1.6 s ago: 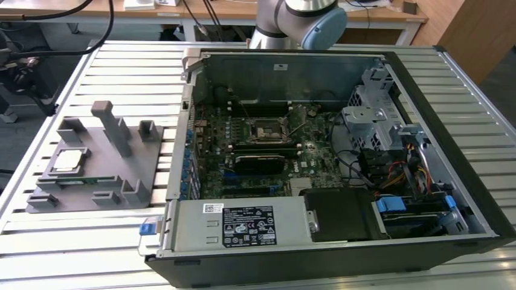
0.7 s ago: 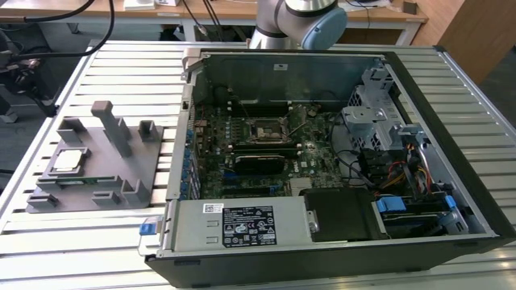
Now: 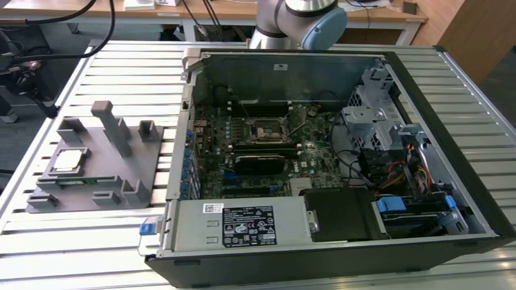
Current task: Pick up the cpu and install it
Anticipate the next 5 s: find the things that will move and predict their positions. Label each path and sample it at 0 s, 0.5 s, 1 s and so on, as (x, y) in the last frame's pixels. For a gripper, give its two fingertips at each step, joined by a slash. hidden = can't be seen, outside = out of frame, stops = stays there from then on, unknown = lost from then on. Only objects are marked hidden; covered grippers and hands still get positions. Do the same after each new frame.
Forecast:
gripper: (55, 121)/(14, 120) (56, 122)/(15, 121) (57, 123)/(16, 122) (58, 125)/(17, 124) (60, 127)/(20, 126) (61, 128)/(20, 127) (62, 130)/(21, 129) (65, 134)/(21, 132) (66, 137)/(23, 135) (67, 138)/(24, 137) (69, 141)/(26, 140)

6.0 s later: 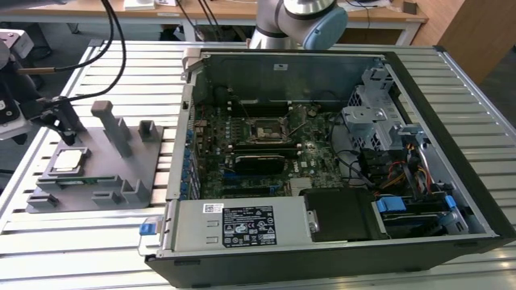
gripper: (72, 148)/(30, 148) (75, 150)/(33, 151) (77, 153)/(36, 153) (79, 154)/(39, 154) (80, 157)/(41, 157) (82, 159)/(43, 160) (84, 162)/(46, 162) (85, 164)/(48, 164) (85, 165)/(50, 164) (86, 166)/(53, 166) (88, 166)/(55, 166)

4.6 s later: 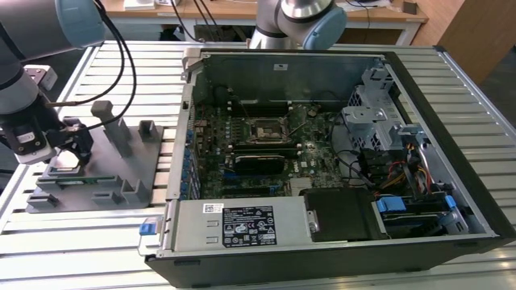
square silver CPU: (68, 160) (68, 160) (68, 160) (68, 160) (68, 160) (67, 160) (66, 159) (64, 157) (62, 155) stops
gripper: (87, 166)/(54, 166) (88, 166)/(55, 166) (87, 166)/(54, 166) (85, 166)/(56, 166) (85, 166)/(56, 166) (83, 166)/(58, 167) (81, 165)/(59, 166) (80, 163)/(57, 164) stops

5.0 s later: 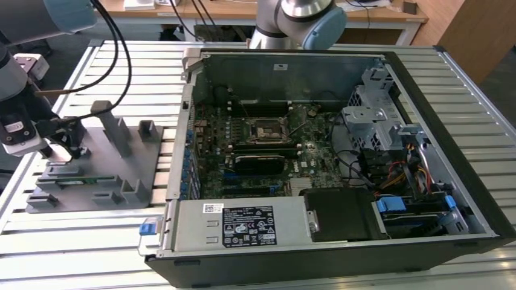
square silver CPU: (60, 154) (58, 152) (56, 150) (55, 149) (54, 147) (52, 146) (50, 143) (48, 141) (47, 139) stops
gripper: (78, 160)/(54, 161) (76, 159)/(53, 159) (75, 157)/(51, 157) (74, 155)/(49, 155) (73, 154)/(49, 154) (73, 153)/(49, 153) (71, 150)/(46, 150) (69, 148)/(45, 148) (68, 147)/(43, 147) (67, 145)/(41, 145) (65, 143)/(40, 143)

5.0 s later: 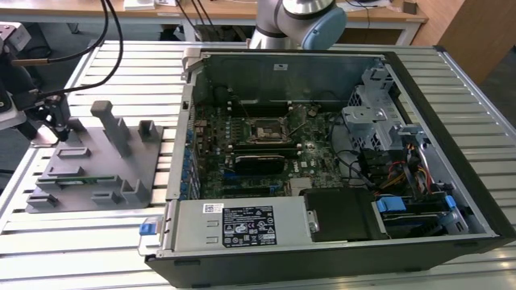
square silver CPU: (44, 135) (43, 134) (42, 133) (40, 132) (38, 130) (36, 127) (33, 125) (31, 122) (28, 118) (25, 115) (22, 112)
gripper: (65, 143)/(40, 143) (64, 142)/(39, 142) (63, 140)/(37, 140) (62, 139)/(36, 139) (60, 137)/(34, 137) (58, 135)/(32, 135) (56, 132)/(30, 132) (54, 129)/(27, 129) (51, 126)/(24, 126) (49, 123)/(21, 123) (47, 120)/(18, 120)

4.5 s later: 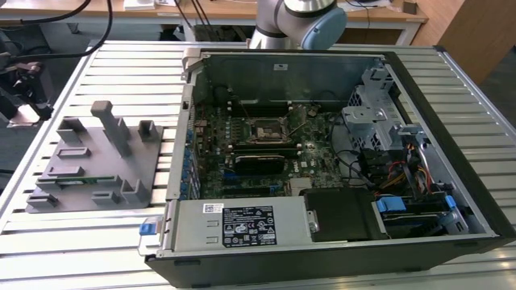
square silver CPU: (25, 115) (22, 112) (19, 108) (16, 105) (11, 99) (6, 91) (2, 84) (1, 78) (5, 76) (9, 74) (13, 72)
gripper: (49, 123)/(21, 123) (47, 120)/(18, 120) (44, 117)/(16, 116) (41, 113)/(12, 112) (37, 107)/(8, 107) (33, 101)/(3, 101) (28, 94)/outside (22, 88)/outside (17, 80)/outside (17, 78)/outside (30, 78)/outside

